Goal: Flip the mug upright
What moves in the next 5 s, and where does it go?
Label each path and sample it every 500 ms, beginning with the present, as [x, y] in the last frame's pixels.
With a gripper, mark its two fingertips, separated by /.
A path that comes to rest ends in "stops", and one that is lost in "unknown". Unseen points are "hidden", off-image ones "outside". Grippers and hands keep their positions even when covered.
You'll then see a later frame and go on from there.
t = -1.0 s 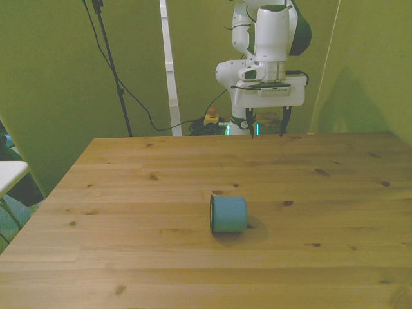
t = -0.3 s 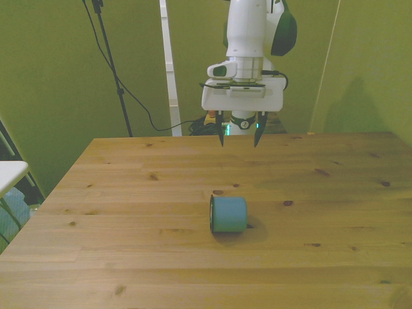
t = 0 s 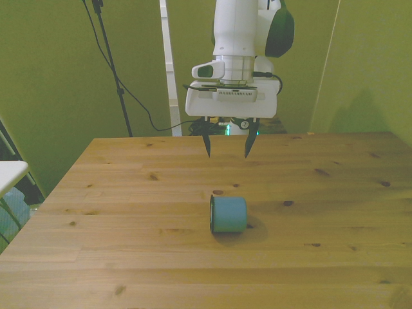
teal mug: [229, 214] [229, 214] [229, 214] [229, 214] [229, 214] [229, 214] [229, 214] [230, 214] [232, 214] [242, 214] [241, 216]
gripper: [211, 151]/[244, 152] [190, 166]/[224, 167] [183, 187]/[218, 186] [200, 201]/[233, 191] [210, 207]/[240, 191] [222, 215]/[248, 194] [235, 211]/[257, 186] [241, 210]/[260, 184] [245, 215]/[263, 188] [251, 211]/[262, 195] [256, 204]/[258, 200]

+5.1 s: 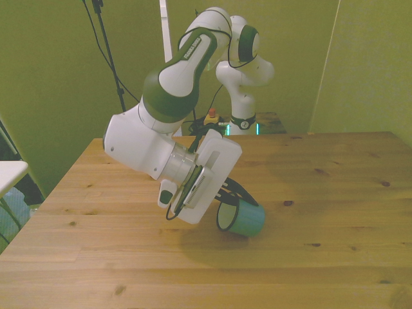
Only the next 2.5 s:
teal mug: [241, 217] [252, 204] [256, 190] [244, 191] stops
gripper: [255, 204]/[256, 202] [266, 191]/[266, 191] [269, 181]/[269, 181] [259, 185]/[259, 185] [257, 188]/[257, 188] [252, 188]/[258, 186]

